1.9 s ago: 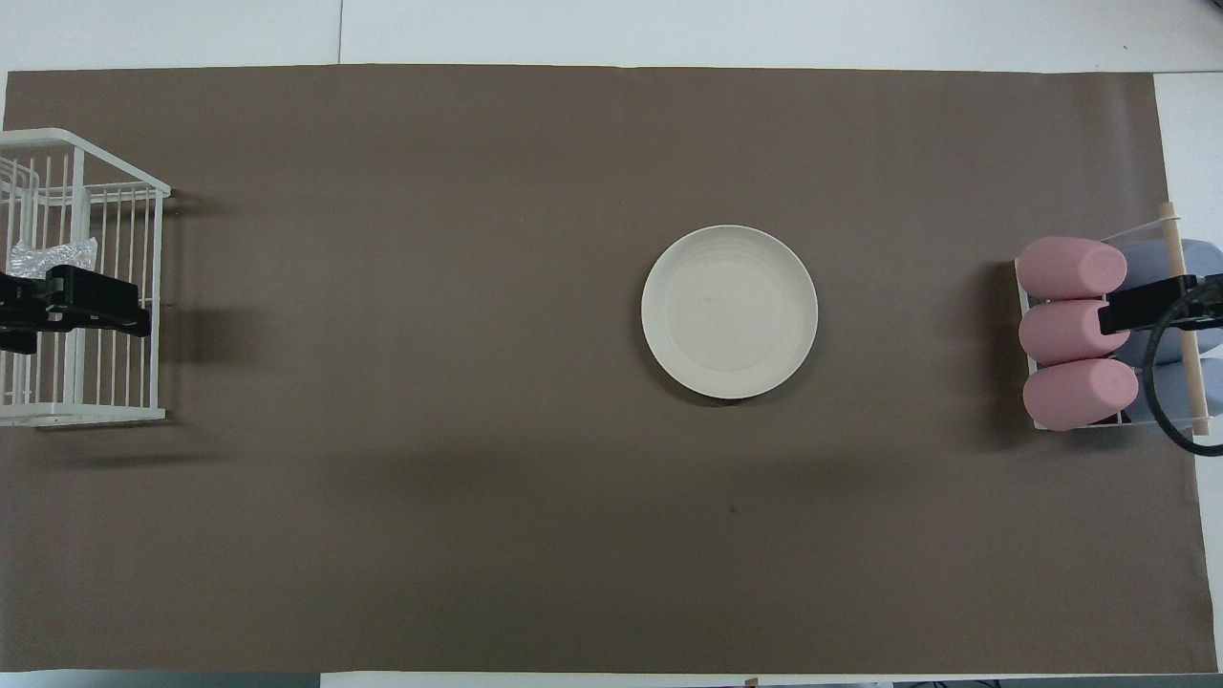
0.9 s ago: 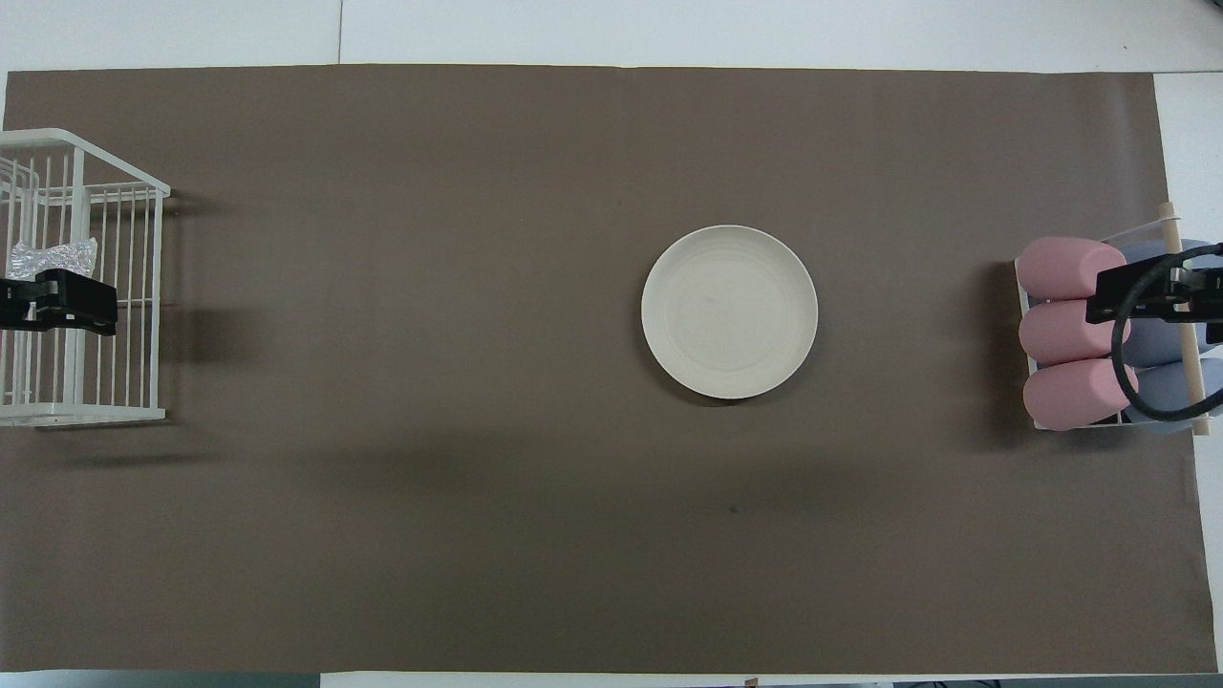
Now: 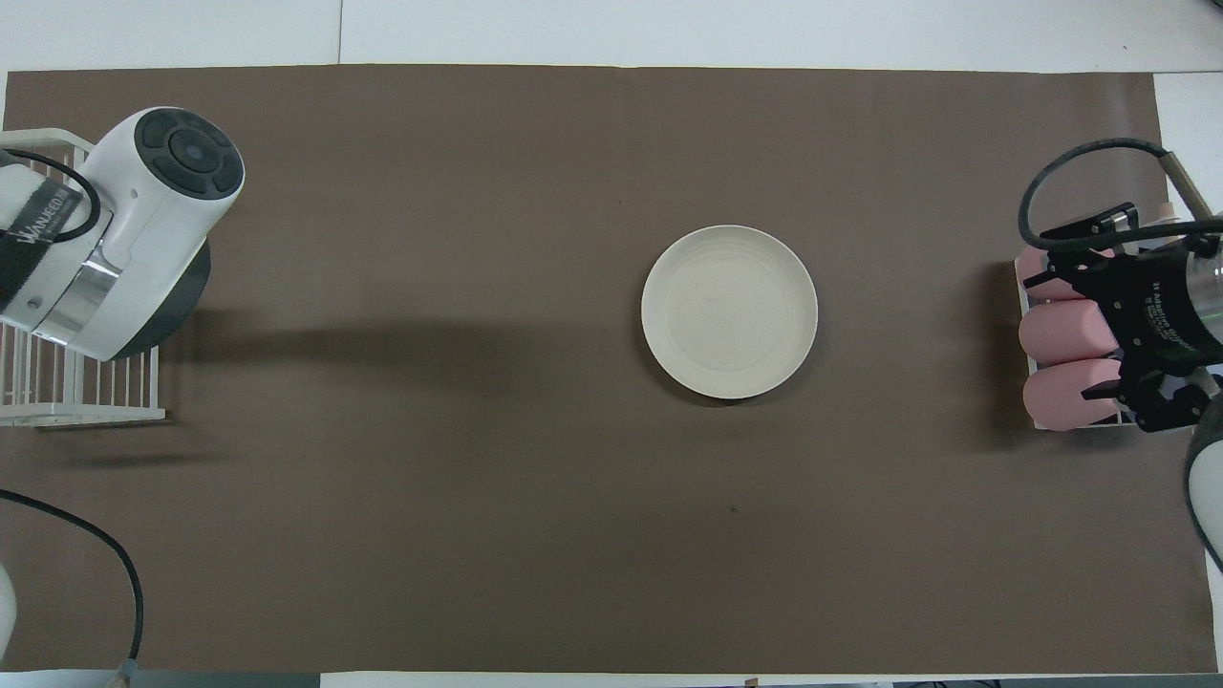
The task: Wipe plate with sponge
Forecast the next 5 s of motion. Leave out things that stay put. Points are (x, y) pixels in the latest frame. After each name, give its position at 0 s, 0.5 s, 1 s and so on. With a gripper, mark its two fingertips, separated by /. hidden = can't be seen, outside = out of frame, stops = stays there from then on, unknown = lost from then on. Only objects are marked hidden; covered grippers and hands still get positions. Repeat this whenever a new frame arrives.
silver sponge: hidden hidden hidden hidden hidden (172, 339) (277, 342) (372, 379) (466, 416) (509, 430) (511, 426)
robot's left gripper: (113, 278)/(6, 259) (116, 279)/(20, 254) (74, 276)/(46, 268) (51, 261)/(46, 260) (59, 280)/(53, 281) (153, 312)/(149, 314) (271, 334)/(269, 337) (361, 384)/(360, 386) (445, 404)/(445, 406) (479, 413)/(479, 415) (480, 413)/(480, 415)
robot's right gripper: (1091, 383)/(1035, 283) (1062, 413)/(1014, 311) (899, 442)/(868, 342) (889, 425)/(862, 324) (844, 406)/(826, 302) (815, 419)/(807, 313) (776, 414)/(774, 307) (672, 414)/(658, 310) (644, 426)/(633, 322) (613, 473)/(603, 371) (554, 488)/(549, 388)

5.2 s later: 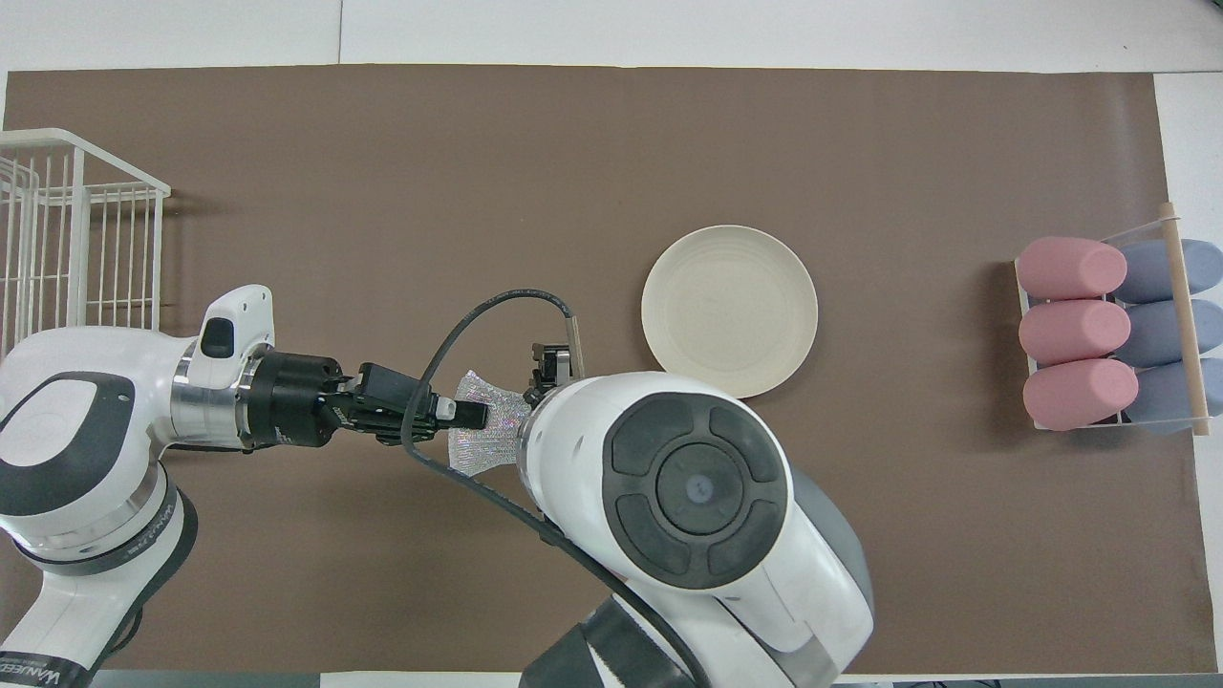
silver sponge: (512, 424) (511, 425) (510, 426) (523, 427) (598, 407) (701, 374) (704, 369) (717, 363) (753, 349) (729, 357) (718, 354)
robot's left gripper: (480, 413)/(480, 415) (479, 413)/(479, 414) (480, 415)/(480, 417) (466, 406)/(469, 433) (416, 411)/(401, 434) (329, 397)/(291, 412) (264, 397)/(203, 402) (260, 394)/(196, 401) (260, 393)/(195, 400) (252, 357)/(186, 365) (247, 345)/(178, 353)
robot's right gripper: (550, 486)/(546, 388) (541, 467)/(538, 417) (537, 443)/(536, 432) (540, 443)/(539, 434) (632, 386)/(630, 378) (726, 364)/(724, 358) (720, 363)/(717, 357) (732, 353)/(729, 348) (771, 336)/(768, 331) (728, 351)/(725, 346) (740, 340)/(737, 334)

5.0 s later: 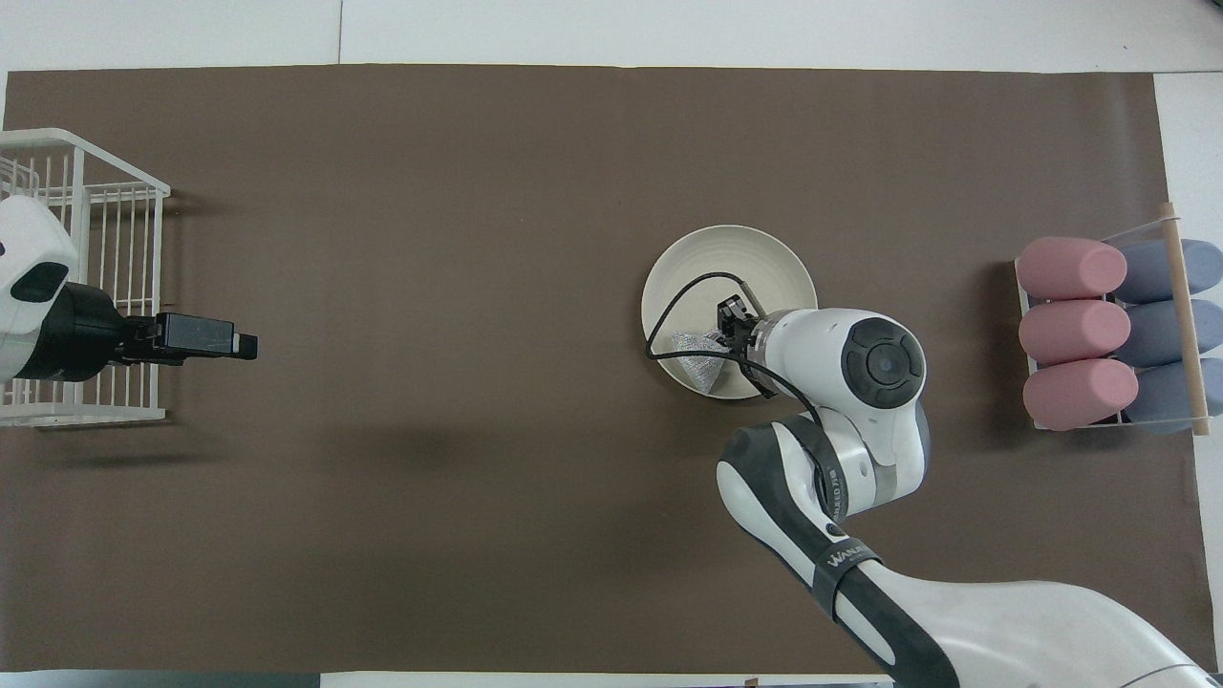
silver sponge: (715, 355) (756, 338) (696, 357) (686, 358) (676, 384) (653, 432) (619, 432) (608, 424) (608, 424) (609, 424) (601, 419)
robot's left gripper: (247, 346)/(178, 353) (246, 345)/(177, 352) (255, 346)/(185, 352) (263, 349)/(193, 354) (329, 356)/(275, 381) (391, 358)/(372, 403) (500, 391)/(480, 434) (574, 405)/(545, 443) (576, 409)/(560, 430) (575, 416)/(574, 418) (564, 410)/(563, 412)
robot's right gripper: (732, 343)/(730, 338) (775, 325)/(772, 320) (704, 349)/(701, 344) (697, 348)/(695, 342) (688, 383)/(685, 375) (693, 440)/(691, 431) (621, 437)/(620, 428) (630, 425)/(629, 416) (630, 425)/(629, 416) (632, 425)/(630, 416) (759, 441)/(717, 378)

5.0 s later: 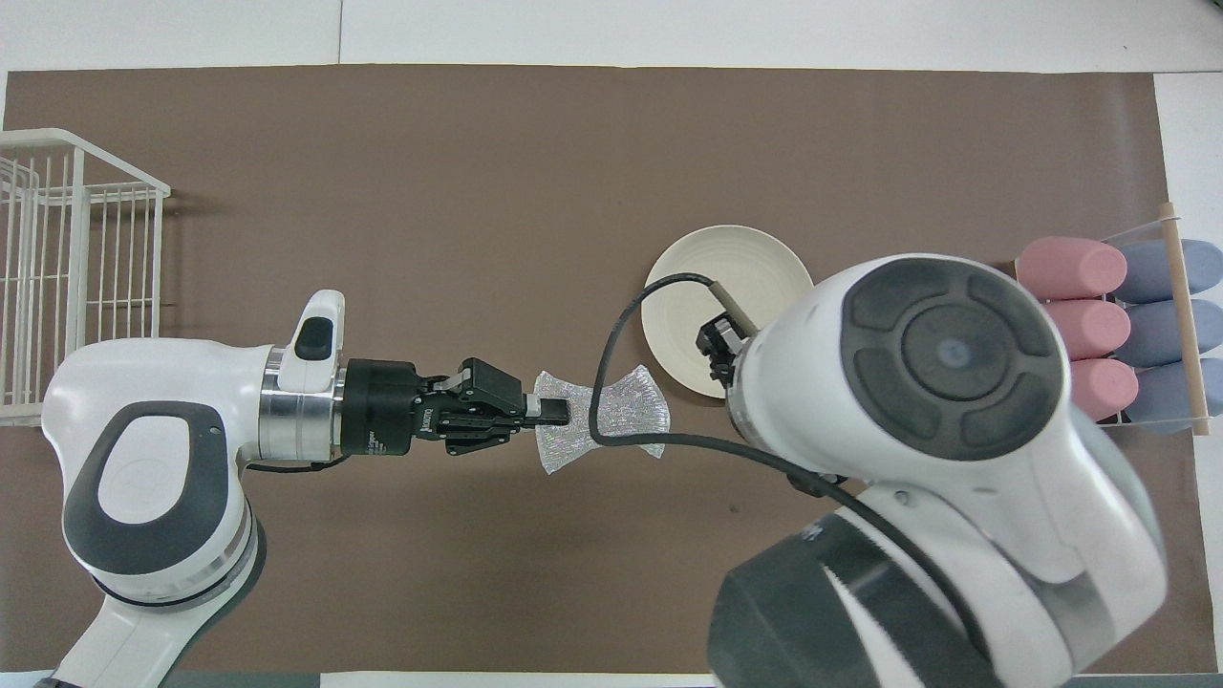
silver sponge: (600, 419) (530, 400) (441, 397) (333, 405) (204, 405) hidden hidden hidden hidden hidden hidden
robot's left gripper: (562, 408)/(560, 410) (497, 391)/(495, 394) (406, 391)/(404, 393) (319, 390)/(315, 392) (195, 390)/(189, 391) (58, 333)/(51, 333) (0, 279)/outside (43, 278)/(38, 278) (57, 272)/(32, 272) (99, 267)/(5, 269) (114, 248)/(4, 263)
robot's right gripper: (772, 441)/(726, 375) (983, 392)/(893, 331) (1103, 355)/(998, 330) (1161, 336)/(1057, 334) (1196, 320)/(1092, 324) stops

